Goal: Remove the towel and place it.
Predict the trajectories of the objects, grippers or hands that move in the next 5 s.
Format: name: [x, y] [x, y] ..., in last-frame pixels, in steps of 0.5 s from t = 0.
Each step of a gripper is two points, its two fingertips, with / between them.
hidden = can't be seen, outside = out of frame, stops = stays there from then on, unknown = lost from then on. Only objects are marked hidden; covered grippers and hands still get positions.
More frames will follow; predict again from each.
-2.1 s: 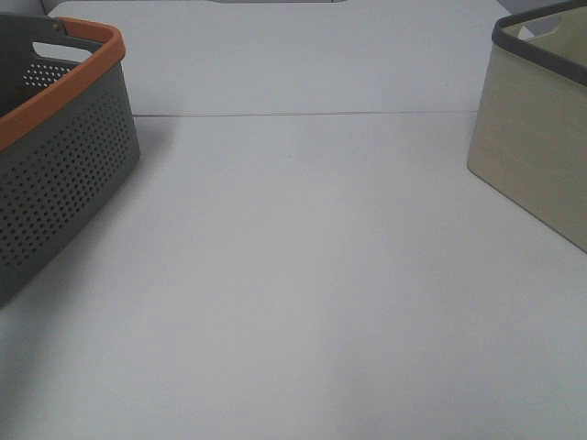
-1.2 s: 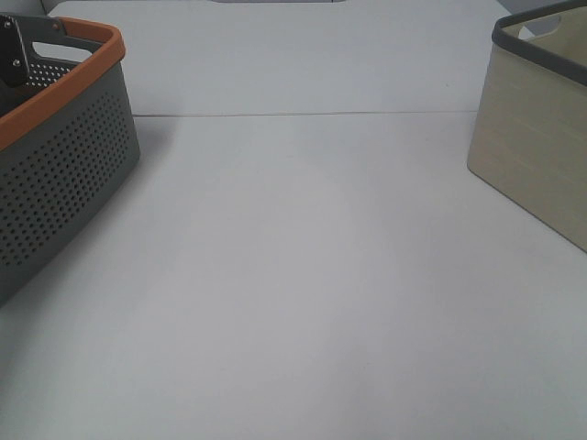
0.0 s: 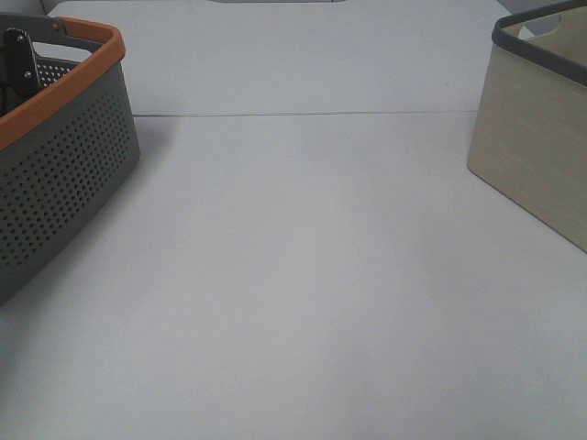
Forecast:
dark navy towel: hidden hidden hidden hidden [14, 89] [7, 70] [75, 74] [181, 94] [281, 95] [280, 116] [294, 108]
right gripper: outside outside outside outside outside outside outside outside [531, 93]/[546, 75] [451, 76]/[476, 53] [426, 38]/[443, 27]

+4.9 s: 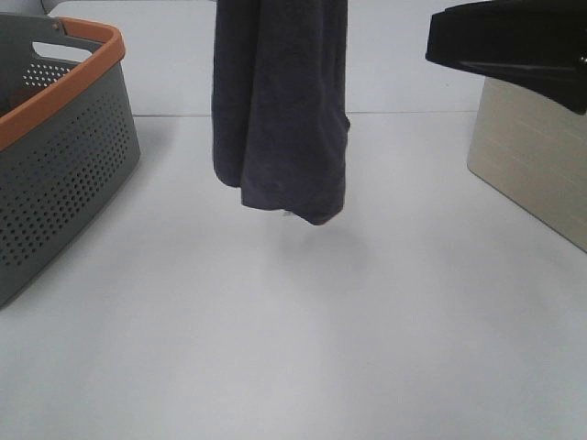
dark navy towel: [281, 101] [371, 151] [339, 147] [349, 147] [357, 147] [361, 139] [358, 137] [352, 136] [341, 130] [338, 140] [335, 155]
right gripper: [427, 40]/[446, 29] [413, 23]/[427, 14] [381, 42]/[396, 30] [375, 116]/[396, 96] [389, 131]/[408, 104] [378, 121]/[400, 100] [359, 136]/[382, 119] [338, 162]/[363, 148] [309, 206]/[340, 185] [277, 238]/[318, 203] [268, 239]/[302, 209]

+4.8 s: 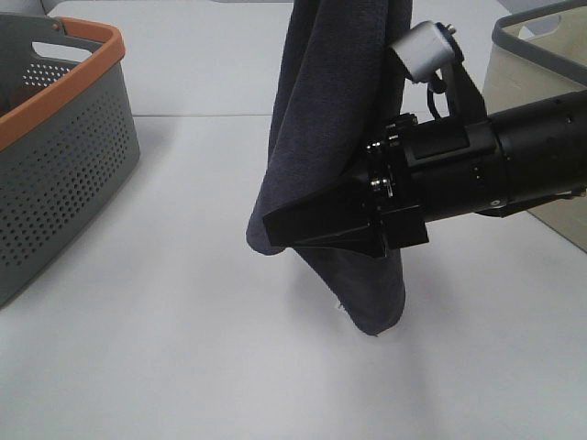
dark navy towel: [336, 154] [333, 155] [342, 140] [345, 128] [343, 142] [346, 160] [351, 144] [331, 121] [319, 120] [307, 120] [295, 121]
right gripper: [266, 230]/[307, 202] [272, 252]/[295, 221] [281, 236]/[308, 207] [296, 217]/[334, 190] [329, 222]/[358, 202] [387, 220]/[397, 208] [474, 166]/[477, 157] [454, 103]/[453, 95] [430, 121]/[426, 113] [405, 144]/[400, 136] [380, 167]/[373, 159]

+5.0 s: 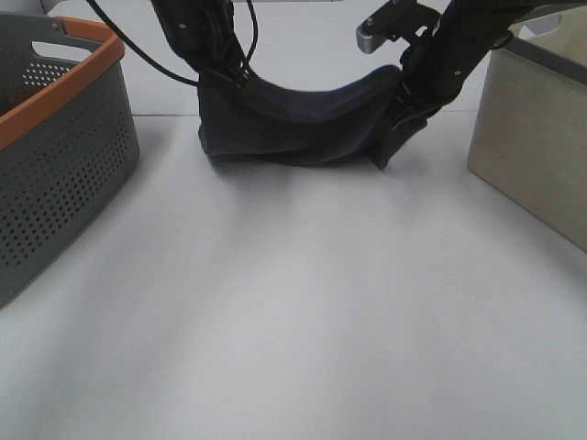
dark navy towel: [295, 121] [315, 154] [331, 185] [327, 201] [331, 225] [329, 234] stops
left gripper: [227, 114]/[234, 115] [227, 177]/[234, 178] [226, 234]/[233, 236] [217, 256]/[225, 258] [204, 276]/[212, 278] [191, 280]/[219, 295] [186, 221]/[236, 244] [116, 115]/[151, 129] [29, 27]/[39, 30] outside outside
right gripper: [380, 167]/[373, 159] [413, 189]/[406, 183] [441, 210]/[434, 205] [448, 244]/[441, 239] [448, 274]/[462, 262] [438, 266]/[479, 250] [442, 201]/[504, 190] outside outside outside outside

